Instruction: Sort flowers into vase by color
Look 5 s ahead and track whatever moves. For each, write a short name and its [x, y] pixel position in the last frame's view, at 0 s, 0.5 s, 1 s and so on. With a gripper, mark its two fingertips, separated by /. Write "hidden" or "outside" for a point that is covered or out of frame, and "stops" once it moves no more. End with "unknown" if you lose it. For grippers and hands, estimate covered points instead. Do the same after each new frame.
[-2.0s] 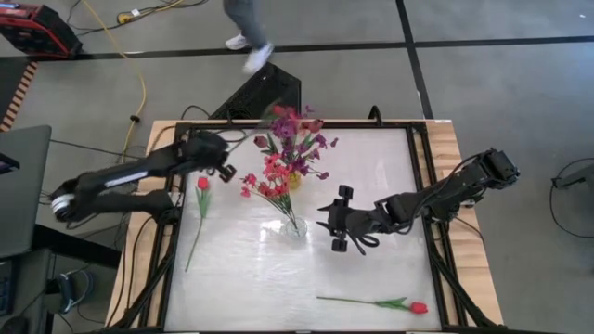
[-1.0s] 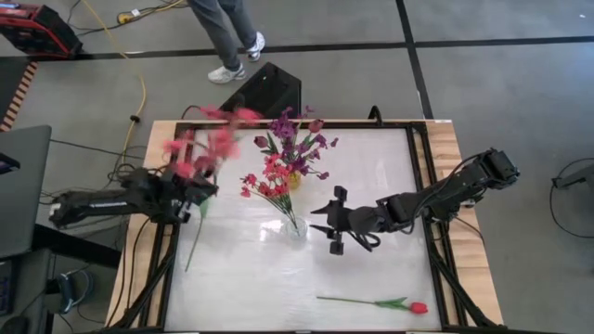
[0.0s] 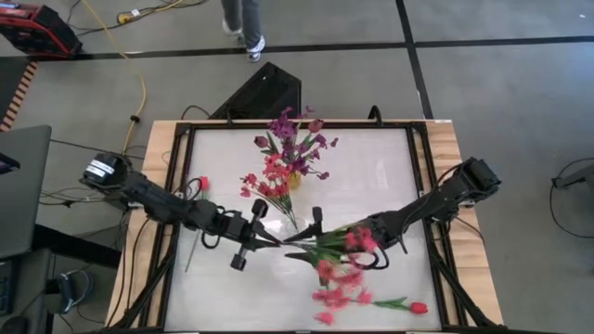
pink flower bunch: [334, 267] [331, 281] [327, 262] [338, 225] [324, 218] [319, 219] [335, 230] [328, 232] stops
robot's left gripper: [280, 244]/[280, 244] [283, 239]/[283, 240] [281, 228]/[278, 239] [254, 229]/[250, 240] [250, 225]/[248, 235] [250, 224]/[248, 234] [250, 224]/[248, 234] [248, 226]/[245, 236] [246, 227]/[244, 237] [230, 221]/[232, 228] [206, 215]/[211, 219]
robot's right gripper: [285, 252]/[284, 238] [284, 245]/[284, 242] [295, 237]/[295, 235] [305, 220]/[305, 219] [298, 220]/[298, 218] [299, 221]/[299, 219] [300, 231]/[300, 222] [326, 240]/[328, 225] [367, 246]/[373, 230] [370, 276]/[378, 261] [365, 280]/[371, 263]

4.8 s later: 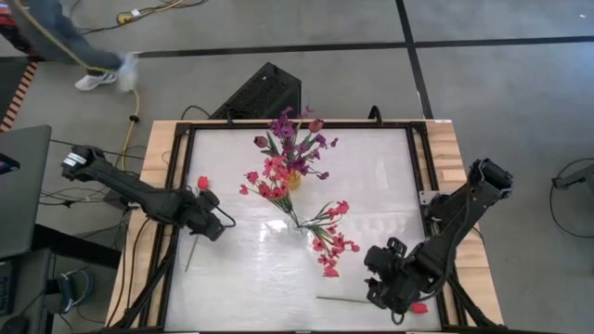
red tulip: [200, 213] [200, 213] [200, 213] [201, 214] [202, 214] [202, 214] [202, 214] [205, 214] [211, 196] [216, 173] [222, 151]
robot's left gripper: [211, 214]/[215, 218] [205, 216]/[209, 220] [197, 219]/[201, 224] [197, 219]/[201, 226] [204, 221]/[209, 226] [214, 221]/[218, 225] [203, 220]/[207, 224] [202, 223]/[205, 227] [214, 226]/[214, 226] [241, 207]/[241, 207] [231, 169]/[231, 169]
robot's right gripper: [365, 280]/[372, 263] [365, 280]/[370, 262] [363, 277]/[367, 259] [363, 277]/[366, 258] [366, 282]/[368, 263] [367, 288]/[369, 269] [364, 284]/[366, 265] [364, 285]/[366, 266] [370, 293]/[371, 273] [370, 292]/[371, 272] [363, 287]/[365, 267]

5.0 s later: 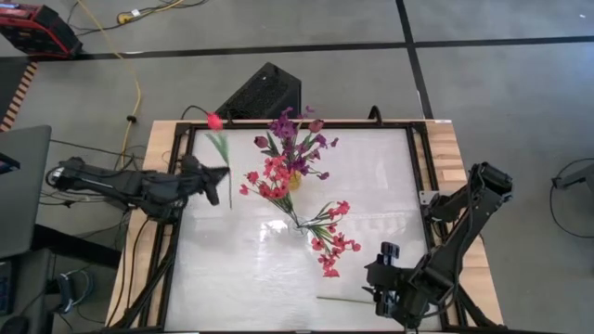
pink flower bunch: [329, 235] [329, 235] [329, 235] [329, 235] [329, 235] [329, 235] [329, 235] [329, 231] [333, 215] stops
red tulip: [222, 151] [206, 166] [239, 234] [254, 226] [269, 217] [279, 213] [284, 215] [293, 219] [293, 218] [295, 234] [294, 236]
red tulip: [383, 303] [383, 303] [383, 303] [383, 303] [383, 303] [383, 303] [383, 303] [383, 303] [383, 303] [382, 301] [374, 289]
robot's left gripper: [231, 169]/[231, 169] [224, 187]/[224, 187] [257, 243]/[257, 243] [285, 224]/[285, 224] [289, 222]/[289, 222] [290, 220]/[290, 220] [292, 222]/[292, 222] [297, 226]/[297, 226] [294, 222]/[295, 229] [278, 234]/[277, 244] [272, 256]/[271, 266]
robot's right gripper: [363, 287]/[365, 267] [356, 278]/[359, 259] [350, 268]/[353, 250] [350, 269]/[353, 250] [350, 269]/[353, 250] [350, 269]/[353, 250] [350, 269]/[353, 250] [355, 279]/[358, 261] [359, 299]/[362, 280] [376, 319]/[380, 301] [372, 308]/[375, 297]

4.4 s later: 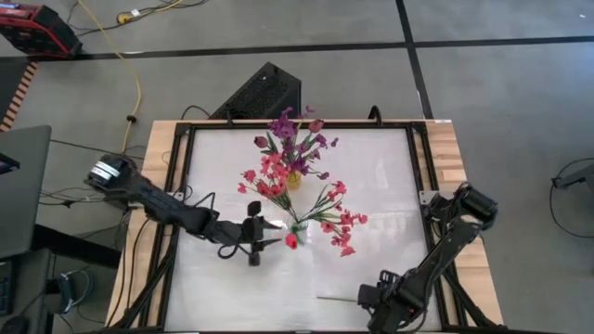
red tulip: [383, 303] [376, 292] [368, 280] [366, 272] [369, 267] [372, 261] [353, 271] [321, 291] [288, 312] [291, 305] [294, 300]
robot's left gripper: [282, 229]/[282, 238] [272, 253]/[271, 263] [274, 261]/[272, 270] [274, 259]/[273, 269] [274, 259]/[273, 269] [271, 261]/[270, 270] [269, 265]/[265, 275] [263, 289]/[258, 300] [263, 298]/[263, 300] [283, 292]/[281, 288] [281, 302]/[279, 298]
robot's right gripper: [375, 319]/[378, 300] [372, 312]/[375, 297] [368, 299]/[368, 299] [371, 249]/[371, 249] [365, 200]/[365, 200] [370, 197]/[370, 197] [356, 293]/[356, 293] [297, 320]/[297, 319] [285, 313]/[285, 313] [285, 302]/[285, 302] [289, 296]/[289, 295]

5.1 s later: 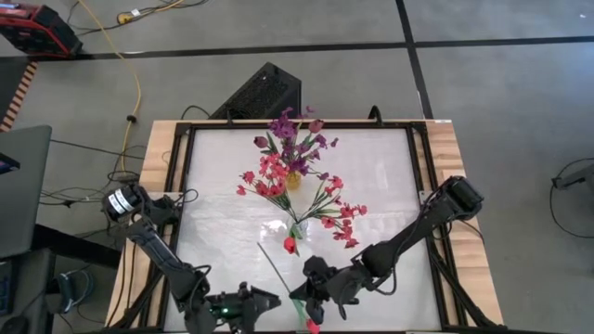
red tulip: [294, 299] [295, 301] [291, 310] [285, 320] [282, 328] [282, 327] [285, 325] [289, 324] [293, 322] [313, 282] [337, 232]
robot's left gripper: [281, 303]/[279, 298] [289, 286]/[286, 282] [287, 278]/[287, 278] [285, 290]/[285, 290] [282, 313]/[282, 313] [280, 312]/[280, 312] [284, 304]/[284, 304] [284, 303]/[283, 304] [284, 300]/[284, 300] [285, 298]/[285, 298] [279, 273]/[281, 284]
robot's right gripper: [290, 294]/[290, 294] [291, 297]/[291, 297] [291, 303]/[292, 299] [295, 313]/[294, 304] [307, 325]/[301, 311] [287, 321]/[283, 308] [278, 312]/[276, 298] [277, 306]/[277, 306] [277, 309]/[276, 299] [277, 300]/[277, 296] [300, 293]/[300, 292]

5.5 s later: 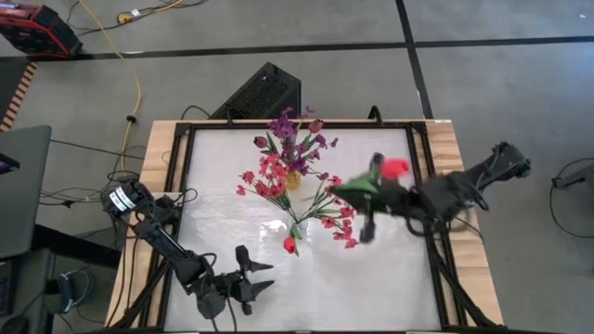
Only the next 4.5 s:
red tulip: [362, 182] [343, 161] [332, 159] [325, 162] [325, 164] [323, 156] [322, 148] [324, 144] [327, 148] [332, 156]
robot's left gripper: [273, 267]/[274, 281] [255, 247]/[254, 261] [262, 251]/[260, 265] [262, 255]/[260, 269] [262, 255]/[260, 269] [262, 255]/[260, 269] [263, 254]/[261, 268] [263, 254]/[261, 269] [263, 255]/[261, 269] [266, 248]/[265, 262]
robot's right gripper: [332, 192]/[332, 192] [325, 172]/[325, 171] [316, 177]/[316, 177] [319, 181]/[319, 181] [321, 186]/[321, 185] [316, 183]/[316, 182] [312, 169]/[312, 168] [312, 167]/[312, 166] [315, 165]/[315, 164] [318, 174]/[318, 174]

